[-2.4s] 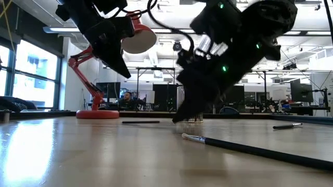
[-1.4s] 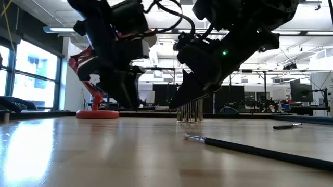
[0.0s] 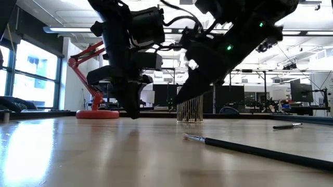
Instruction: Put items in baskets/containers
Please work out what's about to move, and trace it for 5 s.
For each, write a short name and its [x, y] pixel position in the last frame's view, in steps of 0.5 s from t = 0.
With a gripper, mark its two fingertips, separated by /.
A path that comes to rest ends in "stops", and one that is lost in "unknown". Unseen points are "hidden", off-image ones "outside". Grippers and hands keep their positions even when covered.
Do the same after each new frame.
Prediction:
thin black makeup brush: [146, 109] [150, 87] [171, 54] [188, 49] [194, 83] [193, 99] stops
robot's left gripper: [137, 118]/[136, 118] [142, 97]/[142, 97] [183, 36]/[183, 35] [196, 59]/[196, 58] [203, 73]/[204, 72] [206, 73]/[209, 71] [224, 30]/[226, 27] [232, 47]/[235, 44] [192, 67]/[195, 66] [147, 91]/[147, 91] [103, 77]/[103, 77]
robot's right gripper: [175, 102]/[176, 102] [229, 92]/[230, 93] [254, 74]/[254, 74] [245, 65]/[245, 66] [239, 68]/[239, 68] [236, 69]/[236, 69] [237, 67]/[237, 67] [244, 76]/[244, 77] [243, 76]/[243, 76] [241, 73]/[241, 73] [280, 81]/[280, 81]

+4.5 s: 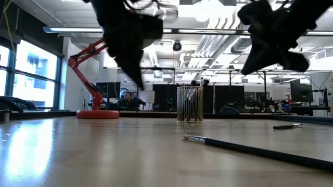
black brush with silver ferrule: [288, 126] [288, 126] [288, 126] [288, 125] [294, 126] [312, 128] [292, 118] [257, 100] [218, 80] [178, 66] [186, 74]
robot's left gripper: [145, 90]/[145, 90] [100, 78]/[100, 78] [86, 88]/[86, 88] [85, 88]/[85, 88] [89, 87]/[89, 87] [98, 82]/[98, 82] [102, 79]/[102, 79] [107, 75]/[107, 75] [104, 75]/[104, 75] [116, 69]/[116, 69] [121, 75]/[121, 75]
robot's right gripper: [243, 73]/[243, 73] [282, 82]/[282, 82] [311, 99]/[320, 96] [296, 114]/[312, 110] [296, 128]/[312, 125] [296, 130]/[297, 130] [272, 115]/[273, 115] [248, 96]/[249, 96] [204, 67]/[204, 67] [169, 44]/[169, 44] [183, 52]/[183, 52]

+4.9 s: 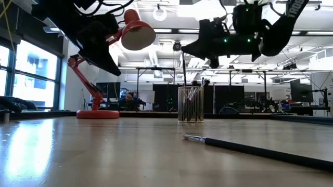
black brush with silver ferrule: [184, 69] [190, 89] [189, 101] stops
robot's left gripper: [121, 74]/[121, 74] [122, 75]/[122, 75] [122, 75]/[122, 75] [122, 75]/[122, 75] [121, 76]/[121, 76] [114, 66]/[114, 66] [130, 77]/[130, 77] [176, 99]/[176, 99] [183, 126]/[183, 126] [182, 128]/[182, 128] [187, 124]/[187, 124]
robot's right gripper: [182, 49]/[182, 49] [184, 71]/[184, 71] [184, 74]/[185, 75] [186, 57]/[188, 58] [200, 57]/[200, 57] [217, 54]/[217, 55] [312, 78]/[312, 78] outside outside outside outside

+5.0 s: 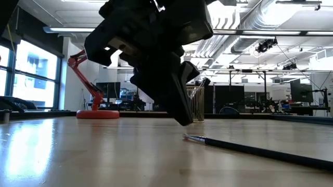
black brush with pale bristles: [259, 152] [260, 141] [264, 137] [261, 133] [255, 132] [254, 132] [255, 132] [235, 110] [202, 73] [169, 37] [164, 35]
robot's left gripper: [187, 124]/[187, 124] [186, 140]/[186, 140] [192, 143]/[192, 143] [198, 141]/[198, 141] [198, 141]/[198, 141] [199, 140]/[199, 140] [206, 137]/[205, 138] [174, 104]/[172, 104] [129, 90]/[127, 87] [153, 37]/[153, 25] [162, 35]/[164, 24]
robot's right gripper: outside outside outside [315, 71]/[309, 80] [301, 98]/[286, 98] [310, 137]/[296, 135] [308, 142]/[305, 141] [297, 140]/[296, 140] [265, 120]/[265, 120] [180, 52]/[181, 53] [159, 40]/[160, 41]

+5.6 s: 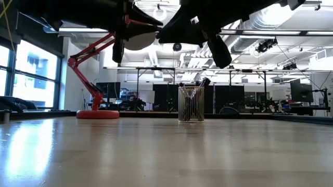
black brush with pale bristles: [158, 32] [154, 39] [158, 43] [180, 48] [185, 70] [190, 91] [192, 101] stops
robot's left gripper: [162, 30]/[162, 29] [162, 32]/[162, 31] [162, 36]/[162, 35] [194, 39]/[194, 39] [205, 52]/[205, 51] [200, 73]/[201, 73] [198, 87]/[200, 87] [198, 80]/[202, 79] [199, 50]/[202, 49] [201, 45]/[203, 44] [201, 45]/[203, 43]
robot's right gripper: [158, 34]/[159, 36] [153, 33]/[161, 49] [238, 93]/[238, 94] [253, 76]/[253, 76] [255, 51]/[255, 51] [263, 58]/[263, 58] [263, 61]/[263, 61] [263, 61]/[263, 62] [258, 63]/[258, 63] [260, 42]/[260, 42] [267, 46]/[267, 46]

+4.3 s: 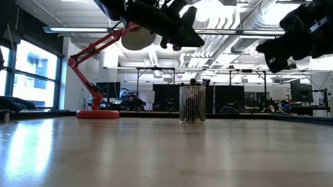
robot's left gripper: [200, 45]/[203, 44] [201, 44]/[204, 43] [201, 45]/[203, 44] [201, 45]/[204, 43] [204, 42]/[206, 40] [203, 38]/[206, 36] [181, 33]/[181, 33] [120, 46]/[120, 46] [88, 56]/[88, 56] [83, 44]/[83, 44] [86, 51]/[86, 51]
robot's right gripper: [257, 49]/[257, 49] [264, 44]/[264, 44] [268, 47]/[268, 47] [273, 51]/[273, 51] [272, 57]/[272, 57] stops

